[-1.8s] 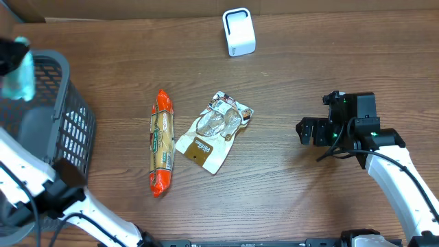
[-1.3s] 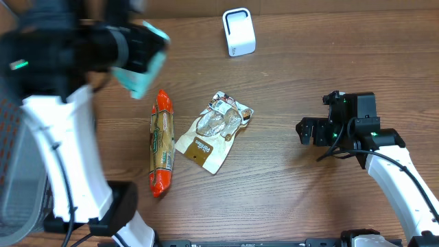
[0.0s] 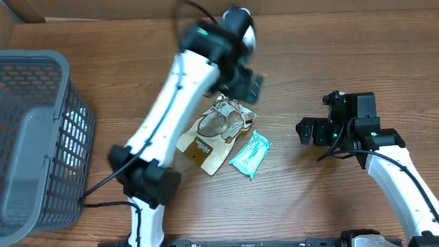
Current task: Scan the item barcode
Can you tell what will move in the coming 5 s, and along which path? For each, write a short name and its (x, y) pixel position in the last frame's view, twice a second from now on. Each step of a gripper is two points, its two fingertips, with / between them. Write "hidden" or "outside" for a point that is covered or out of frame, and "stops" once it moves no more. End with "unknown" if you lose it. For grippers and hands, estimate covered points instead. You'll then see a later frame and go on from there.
white tube with gold cap: hidden hidden hidden hidden hidden hidden hidden (13, 94) (69, 78) (161, 84) (194, 123)
robot's left gripper: (216, 85)/(251, 94) (71, 58)/(112, 44) outside/(8, 104) (24, 136)/(51, 113) (55, 153)/(80, 135) (64, 151)/(81, 140) (72, 143)/(73, 143) (35, 115)/(35, 115) (58, 60)/(58, 60) (162, 89)/(162, 89) (194, 125)/(194, 125)

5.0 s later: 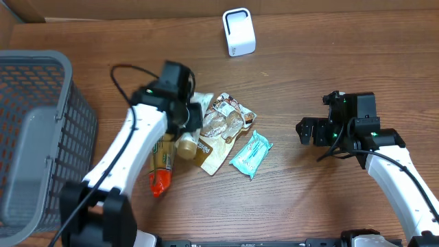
teal wipes packet: (251, 155) (251, 155) (251, 155) (251, 155) (251, 155) (251, 155) (251, 155) (250, 155) (254, 153) (271, 152) (279, 157)
white tube with gold cap: (194, 123) (184, 141) stops
robot's left gripper: (194, 125)/(194, 125) (174, 144)/(197, 140) (175, 106)/(202, 104) (138, 75)/(177, 75) (86, 78)/(124, 79) (89, 76)/(126, 79) stops
robot's right gripper: (297, 128)/(327, 128) (297, 128)/(327, 128) (297, 128)/(327, 128) (297, 117)/(327, 115) (290, 119)/(317, 116) (287, 119)/(309, 122) (265, 132)/(285, 141) (252, 152)/(266, 160) (257, 153)/(258, 153) (289, 137)/(290, 137) (328, 136)/(329, 136)

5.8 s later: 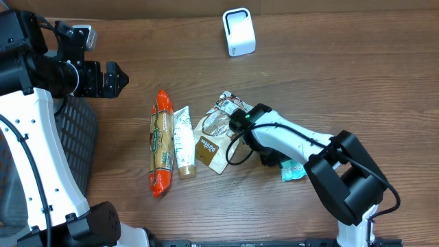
teal wipes packet: (291, 164) (291, 164) (292, 164) (289, 162) (275, 151) (261, 140) (257, 140) (264, 145) (272, 147) stops
robot's right gripper: (285, 159)/(299, 153) (272, 154)/(296, 145) (264, 158)/(286, 151) (275, 162)/(291, 157) (291, 160)/(291, 160) (274, 153)/(274, 153) (248, 125)/(248, 125) (270, 143)/(271, 143) (282, 148)/(290, 151) (289, 129)/(301, 130) (250, 142)/(261, 141)

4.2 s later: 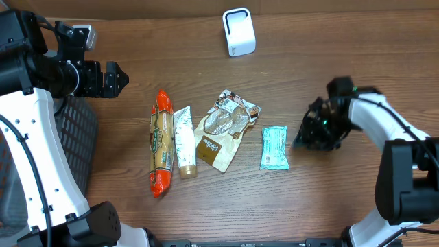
teal wipes packet: (274, 148) (274, 148) (274, 148) (274, 148) (274, 148) (280, 151) (283, 150) (283, 150) (282, 150) (285, 139) (290, 120)
robot's right gripper: (296, 141)/(307, 145) (268, 135)/(279, 135) (249, 138)/(260, 137) (283, 123)/(294, 125) (246, 132)/(256, 128) (259, 131)/(270, 131) (298, 125)/(314, 130) (295, 128)/(310, 124) (288, 141)/(300, 139) (293, 148)/(294, 148) (301, 123)/(301, 123)

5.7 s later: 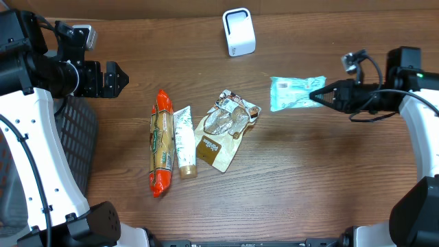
teal wipes packet: (297, 93) (262, 75) (244, 32) (250, 8) (245, 13) (247, 12) (252, 9) (276, 28) (310, 64) (344, 99) (350, 106)
robot's right gripper: (309, 97)/(309, 97) (277, 74)/(277, 74) (262, 30)/(262, 30) (256, 6)/(256, 6) (251, 14)/(251, 14) (255, 11)/(255, 11) (263, 16)/(263, 16) (339, 43)/(339, 43) (362, 101)/(362, 101) (355, 102)/(373, 122) (323, 87)/(342, 102)

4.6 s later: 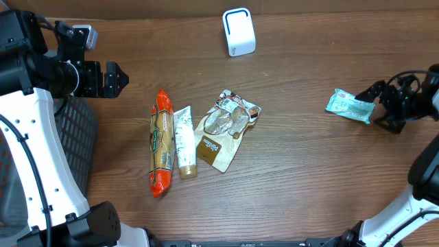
beige and brown food pouch: (224, 130) (224, 130) (224, 130) (224, 130) (221, 129) (228, 124) (236, 118) (242, 106) (250, 76) (254, 69) (261, 78)
robot's right gripper: (356, 98)/(374, 119) (300, 97)/(319, 108) (233, 134)/(251, 139) (228, 123)/(243, 132) (217, 128)/(224, 132) (226, 126)/(226, 126) (242, 122)/(242, 122) (249, 110)/(249, 110) (251, 80)/(251, 80) (262, 78)/(262, 78) (268, 76)/(268, 76)

